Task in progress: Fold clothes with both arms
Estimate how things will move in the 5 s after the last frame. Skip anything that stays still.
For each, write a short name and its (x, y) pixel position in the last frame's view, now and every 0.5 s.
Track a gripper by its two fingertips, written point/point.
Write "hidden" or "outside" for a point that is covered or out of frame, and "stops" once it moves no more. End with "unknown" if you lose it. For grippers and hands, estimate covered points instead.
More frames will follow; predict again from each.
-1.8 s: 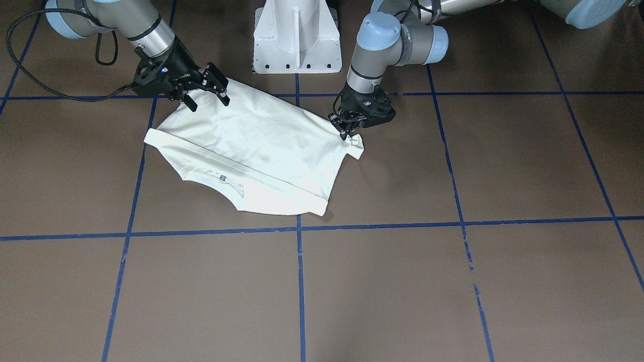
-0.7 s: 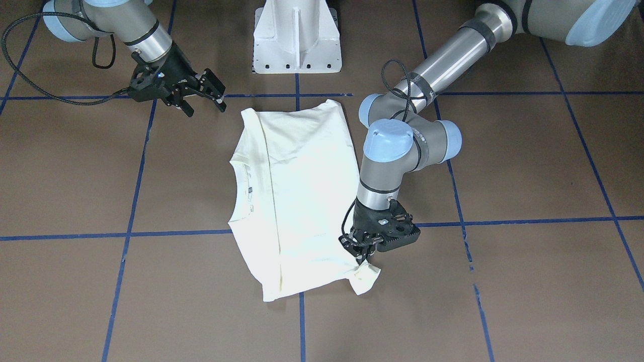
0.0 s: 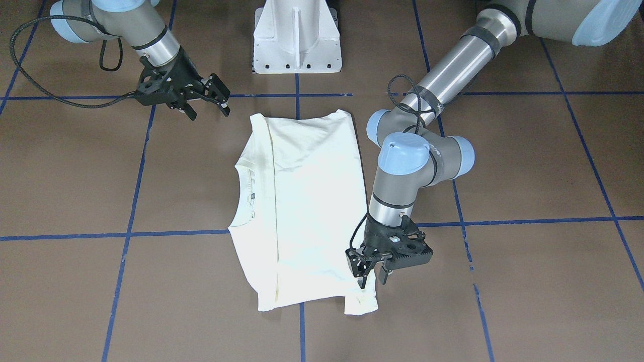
robot's left gripper: (377, 285)/(362, 287) (411, 259)/(373, 262) (423, 209)/(385, 209) (423, 204)/(386, 204) (422, 204)/(385, 203) (416, 201)/(379, 201) (405, 195)/(369, 195) (403, 193)/(367, 193) (399, 169)/(369, 171) (364, 129)/(339, 136) (349, 120)/(326, 129)
robot's right gripper: (229, 116)/(198, 120) (261, 127)/(225, 129) (281, 137)/(247, 139) (276, 134)/(244, 136) (270, 134)/(237, 135) (253, 139)/(220, 140) (226, 134)/(191, 136) (238, 143)/(201, 146) (263, 144)/(227, 150) (268, 140)/(233, 148) (268, 141)/(233, 149)

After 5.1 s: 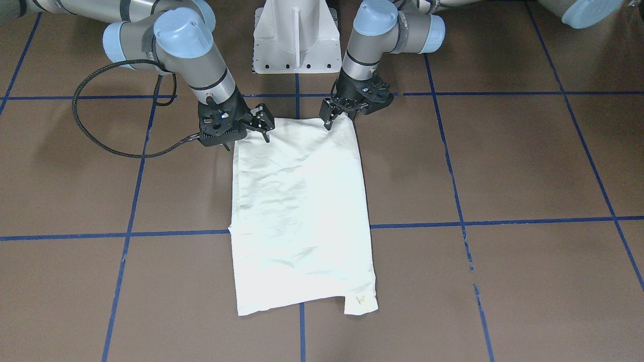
white T-shirt: (301, 213) (301, 213) (302, 211) (302, 209) (303, 207) (303, 207) (303, 207) (303, 207) (303, 201) (303, 182) (303, 164)
robot's left gripper: (349, 120)/(326, 129) (353, 121)/(331, 130) (351, 123)/(334, 130) (342, 124)/(340, 125) (338, 111)/(337, 112) (338, 111)/(337, 111) (338, 111)/(337, 112) (338, 111)/(336, 112) (339, 113)/(337, 113) (337, 112)/(336, 113) (335, 86)/(333, 86)
robot's right gripper: (268, 141)/(233, 149) (267, 142)/(232, 150) (267, 142)/(231, 150) (267, 142)/(232, 150) (275, 138)/(241, 139) (277, 135)/(248, 127) (269, 130)/(242, 119) (268, 126)/(242, 115) (260, 124)/(253, 121) (260, 119)/(258, 119) (255, 93)/(253, 92)

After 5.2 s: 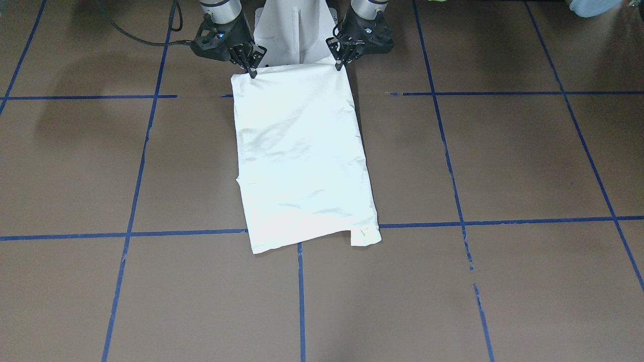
white T-shirt: (303, 157) (304, 163) (306, 169) (310, 185) (312, 196) (313, 202) (313, 205) stops
robot's left gripper: (338, 71)/(337, 71) (335, 64)/(334, 64) (344, 117)/(343, 117) (359, 175)/(357, 175) (362, 196)/(360, 196) (369, 207)/(367, 208) (371, 211)/(368, 211) (410, 234)/(383, 242) (381, 212)/(353, 216) (364, 195)/(339, 199) (373, 186)/(350, 192)
robot's right gripper: (255, 78)/(254, 78) (263, 81)/(261, 81) (264, 130)/(263, 130) (279, 196)/(277, 195) (279, 219)/(277, 218) (274, 224)/(272, 223) (274, 226)/(268, 224) (272, 238)/(241, 227) (260, 246)/(225, 236) (255, 249)/(219, 239) (256, 249)/(219, 239)

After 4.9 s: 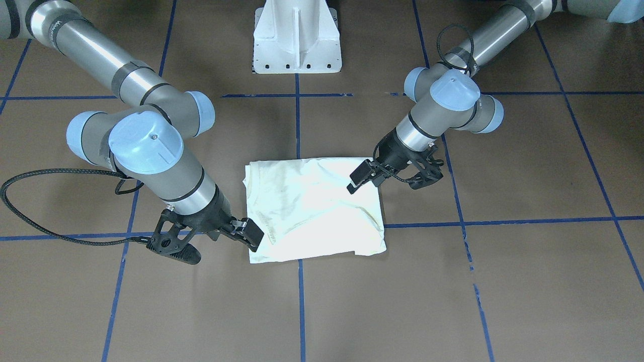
robot's left gripper: (372, 186)/(348, 192) (373, 185)/(350, 192) (373, 185)/(350, 192) (376, 185)/(353, 192) (371, 180)/(349, 187) (361, 171)/(339, 177) (344, 153)/(321, 156) (339, 142)/(315, 143) (360, 128)/(336, 125) (431, 140)/(405, 133) (595, 179)/(558, 171)
robot's right gripper: (256, 249)/(220, 239) (255, 249)/(219, 239) (254, 249)/(218, 239) (255, 249)/(219, 239) (255, 249)/(219, 239) (254, 249)/(218, 239) (252, 248)/(217, 238) (252, 248)/(216, 238) (252, 248)/(216, 238) (219, 237)/(183, 230) (119, 224)/(74, 222)

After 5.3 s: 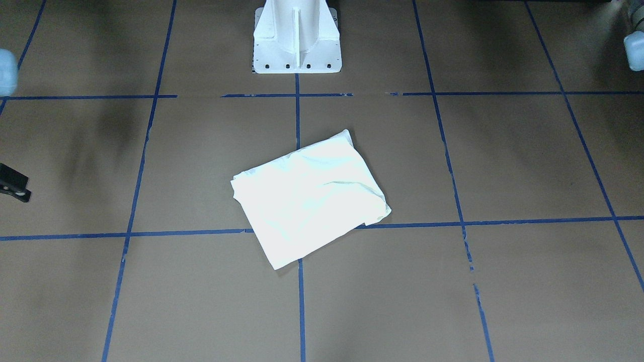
robot's right gripper: (32, 200)/outside outside outside outside outside outside outside outside outside outside outside

